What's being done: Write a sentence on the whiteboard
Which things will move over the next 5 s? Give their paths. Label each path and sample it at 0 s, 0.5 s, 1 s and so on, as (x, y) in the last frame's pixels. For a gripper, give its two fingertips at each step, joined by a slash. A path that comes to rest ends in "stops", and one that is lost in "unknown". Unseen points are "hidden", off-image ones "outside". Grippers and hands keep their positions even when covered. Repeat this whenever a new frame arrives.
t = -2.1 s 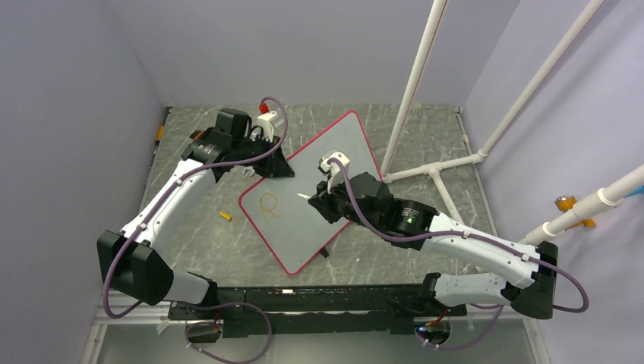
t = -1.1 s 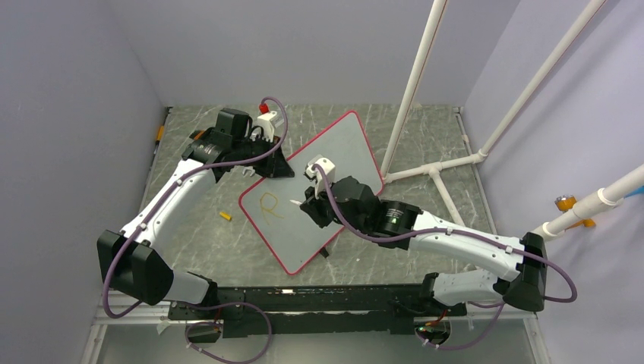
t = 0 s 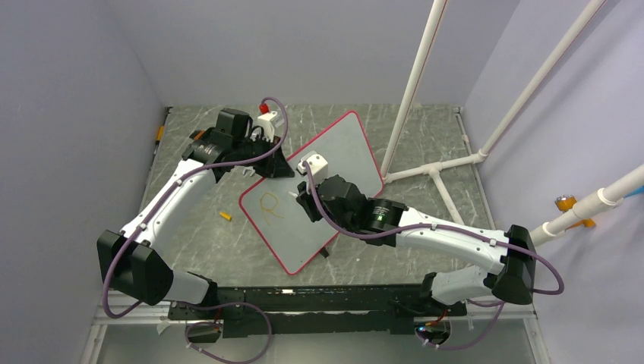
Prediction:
white marker pen: (299, 199) (300, 201) (302, 207) (298, 200) (294, 194) (293, 192) (294, 191) (310, 187) (318, 182) stops
robot's right gripper: (298, 197)/(300, 196) (299, 199)/(302, 198) (302, 206)/(304, 204) (298, 212)/(300, 210) (291, 192)/(293, 190) (292, 191)/(294, 189) (294, 189)/(297, 187) (311, 188)/(313, 186) (319, 181)/(321, 179) stops

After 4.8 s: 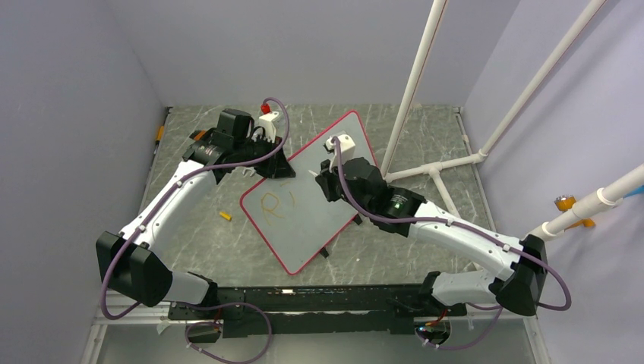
white marker pen: (318, 177) (316, 178) (313, 180) (309, 185) (313, 190) (318, 192) (317, 197) (316, 201) (312, 192) (323, 175) (326, 180)
robot's right gripper: (318, 177)/(320, 176) (315, 178)/(317, 177) (310, 180)/(312, 178) (308, 187)/(310, 186) (313, 189)/(316, 187) (318, 190)/(320, 188) (320, 196)/(322, 195) (315, 203)/(317, 202) (311, 186)/(313, 185) (322, 174)/(325, 173) (328, 180)/(330, 179)

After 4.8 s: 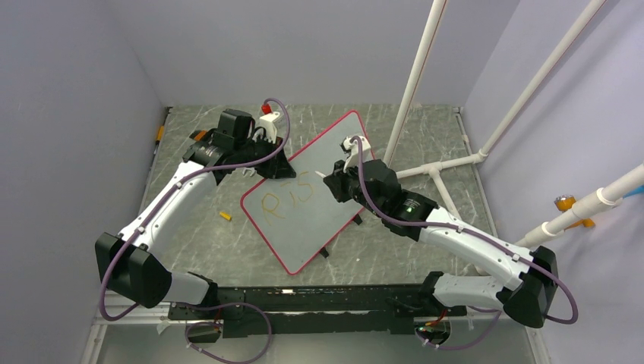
white marker pen: (326, 179) (327, 182) (328, 180) (329, 174) (326, 175) (325, 182) (332, 187) (336, 157) (342, 130) (343, 120) (344, 139)
robot's right gripper: (326, 178)/(328, 177) (326, 181)/(328, 180) (328, 179)/(330, 178) (329, 173)/(331, 172) (324, 176)/(326, 175) (323, 183)/(325, 182) (329, 187)/(332, 186) (335, 157)/(338, 156) (343, 121)/(345, 122) (340, 114)/(342, 115) (346, 142)/(349, 142)

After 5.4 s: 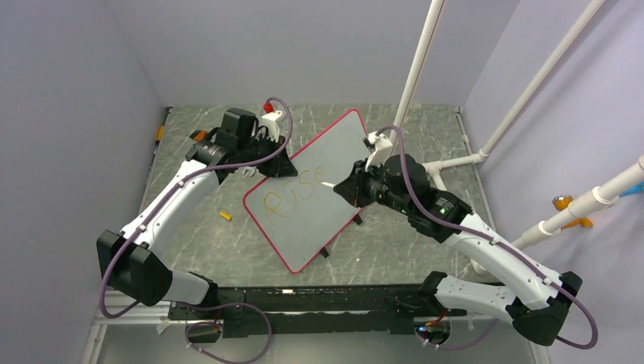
white marker pen: (337, 187) (315, 230) (306, 240) (301, 246) (302, 245) (306, 242) (305, 240) (300, 238) (299, 241) (305, 250) (309, 251)
robot's right gripper: (336, 187)/(338, 186) (313, 230)/(314, 228) (302, 246)/(304, 244) (298, 246)/(300, 244) (299, 246)/(301, 244) (306, 240)/(308, 239) (305, 238)/(307, 236) (298, 237)/(300, 235) (297, 239)/(299, 237) (306, 250)/(308, 249) (312, 252)/(314, 250)

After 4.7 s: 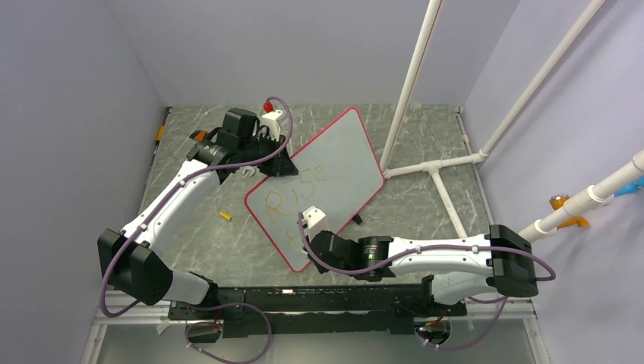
white marker pen: (310, 255) (308, 245) (306, 237) (305, 235) (313, 241) (313, 242) (308, 237) (308, 232) (308, 226) (310, 224) (312, 230)
robot's right gripper: (310, 254)/(312, 252) (311, 245)/(313, 243) (309, 234)/(311, 233) (308, 234)/(310, 232) (315, 241)/(318, 239) (318, 243)/(320, 242) (313, 237)/(315, 235) (311, 230)/(314, 228) (313, 222)/(316, 221) (312, 222)/(314, 220) (319, 229)/(321, 228)

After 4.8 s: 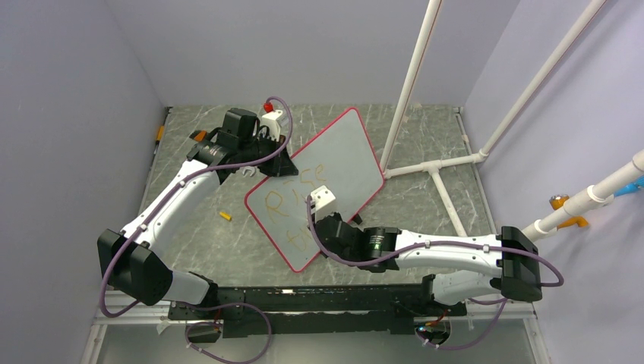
white marker pen: (311, 228) (316, 235) (315, 223) (315, 217) (319, 223) (324, 233) (324, 236) (323, 232) (331, 225) (345, 218) (348, 213)
robot's right gripper: (315, 226)/(317, 224) (322, 232)/(324, 231) (322, 219)/(325, 217) (320, 213)/(323, 212) (325, 222)/(327, 220) (331, 235)/(334, 234) (329, 241)/(331, 240) (317, 236)/(319, 235) (331, 220)/(333, 218) (344, 216)/(347, 215) (349, 213)/(351, 212)

